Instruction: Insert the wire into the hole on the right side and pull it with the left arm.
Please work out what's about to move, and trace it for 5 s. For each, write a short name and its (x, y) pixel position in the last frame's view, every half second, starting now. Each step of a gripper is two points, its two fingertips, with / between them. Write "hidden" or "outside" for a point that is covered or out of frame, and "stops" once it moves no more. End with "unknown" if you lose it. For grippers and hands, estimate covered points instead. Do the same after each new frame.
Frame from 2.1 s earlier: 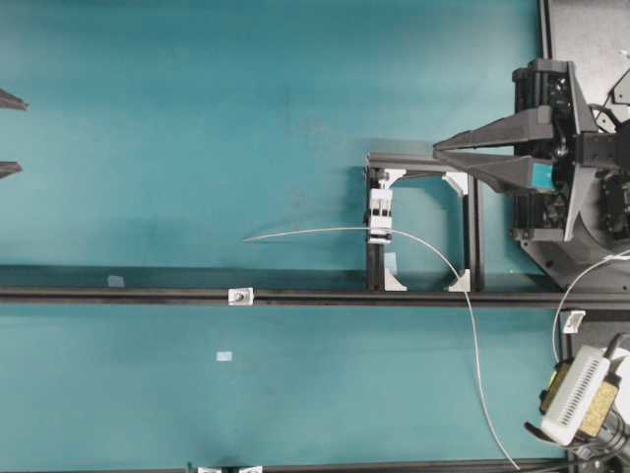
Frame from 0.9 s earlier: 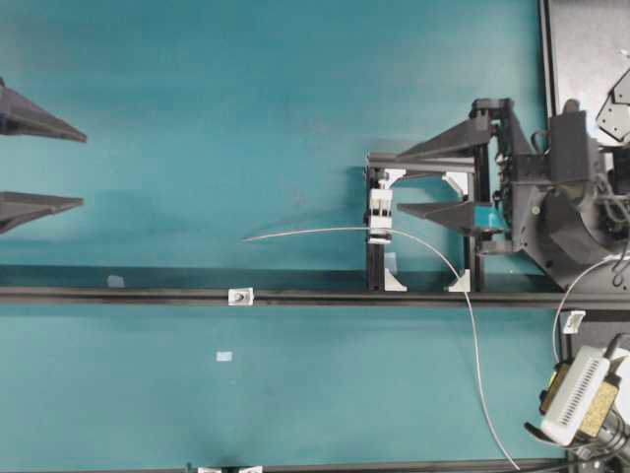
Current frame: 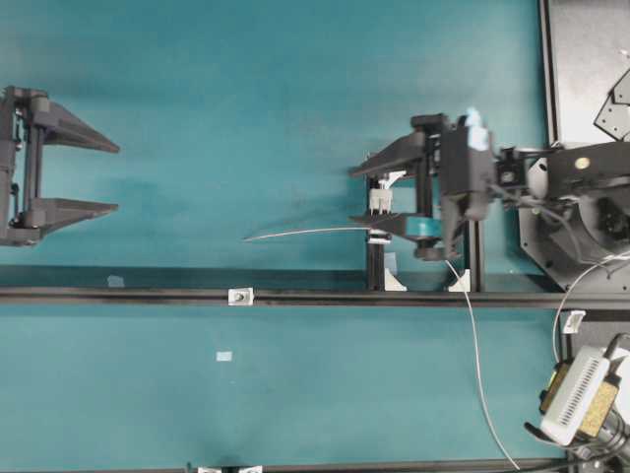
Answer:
robot's left gripper: (117, 147)/(116, 211) (128, 148)/(128, 210) (135, 146)/(137, 206) (138, 146)/(141, 206) (138, 146)/(141, 205) (138, 146)/(141, 205) (138, 146)/(141, 205) (138, 146)/(141, 205) (142, 144)/(145, 204) (145, 136)/(147, 197) (137, 126)/(139, 191)
robot's right gripper: (358, 222)/(360, 172) (324, 229)/(327, 181) (307, 239)/(309, 192) (300, 246)/(303, 199) (291, 244)/(294, 198) (291, 240)/(294, 201) (289, 237)/(292, 202) (290, 220)/(291, 219) (297, 215)/(297, 213) (309, 203)/(309, 201) (324, 191)/(324, 189)

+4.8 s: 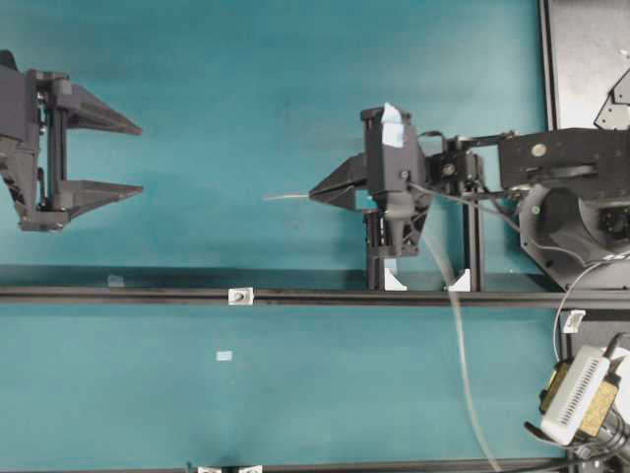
thin white wire: (436, 255) (434, 261) (441, 273) (445, 296) (449, 318) (445, 329) (440, 332) (439, 332) (439, 333) (436, 334) (431, 336)
robot's left gripper: (139, 131)/(141, 195) (138, 127)/(140, 192) (155, 159)/(151, 224) (166, 194)/(159, 255) (184, 225)/(174, 285) (199, 237)/(192, 294) (210, 244)/(202, 301) (210, 247)/(202, 304) (211, 255)/(201, 312) stops
robot's right gripper: (320, 195)/(320, 194) (330, 193)/(330, 191) (335, 215)/(335, 214) (328, 260)/(328, 259) (325, 281)/(325, 279) (317, 306)/(317, 304) (312, 297)/(312, 296) (311, 296)/(311, 294) (311, 297)/(311, 295) (310, 299)/(310, 298) (304, 301)/(304, 300)

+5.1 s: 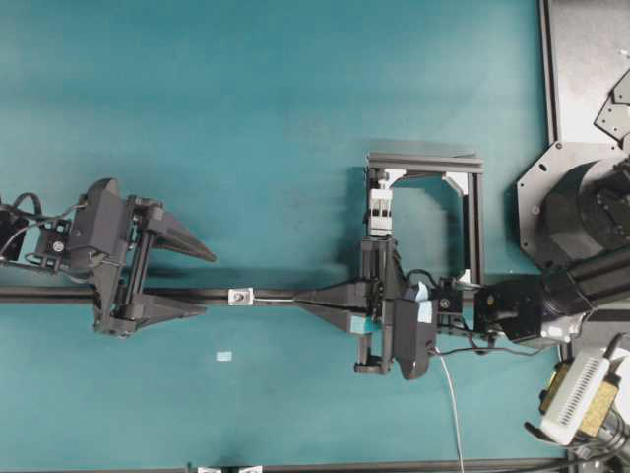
thin white wire: (430, 336) (414, 335) (397, 337) (387, 336) (383, 334) (380, 333) (380, 333) (382, 335) (381, 334) (380, 333) (376, 332)
robot's left gripper: (213, 256)/(203, 313) (213, 256)/(204, 313) (214, 256)/(204, 313) (214, 256)/(204, 313) (214, 256)/(204, 313) (219, 278)/(207, 335) (225, 288)/(214, 340) (220, 311)/(220, 311) stops
robot's right gripper: (303, 302)/(303, 300) (292, 298)/(292, 296) (277, 301)/(277, 299) (269, 298)/(269, 296) (265, 297)/(265, 295) (263, 297)/(263, 295) (263, 297)/(264, 295) (263, 296)/(263, 295) (262, 299)/(262, 298) (262, 299)/(262, 297) (269, 325)/(273, 268)

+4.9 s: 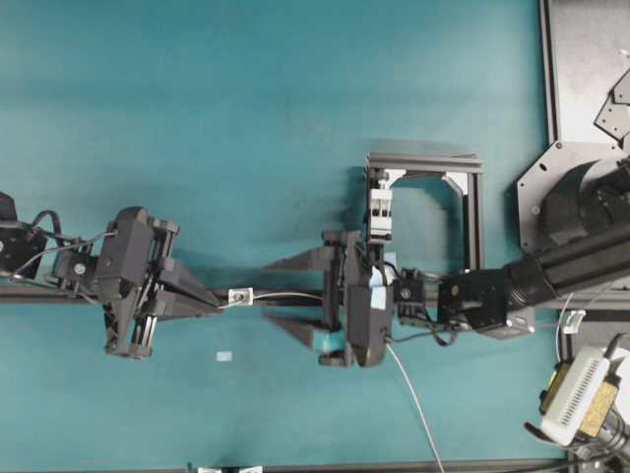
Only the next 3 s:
thin white wire: (377, 332) (374, 331) (335, 328) (301, 323) (294, 319) (293, 319) (289, 316)
robot's left gripper: (218, 310)/(218, 310) (216, 308)/(216, 308) (189, 299)/(189, 299) (121, 282)/(121, 282) (98, 286)/(98, 286) (98, 285)/(97, 288) (104, 254)/(86, 319)

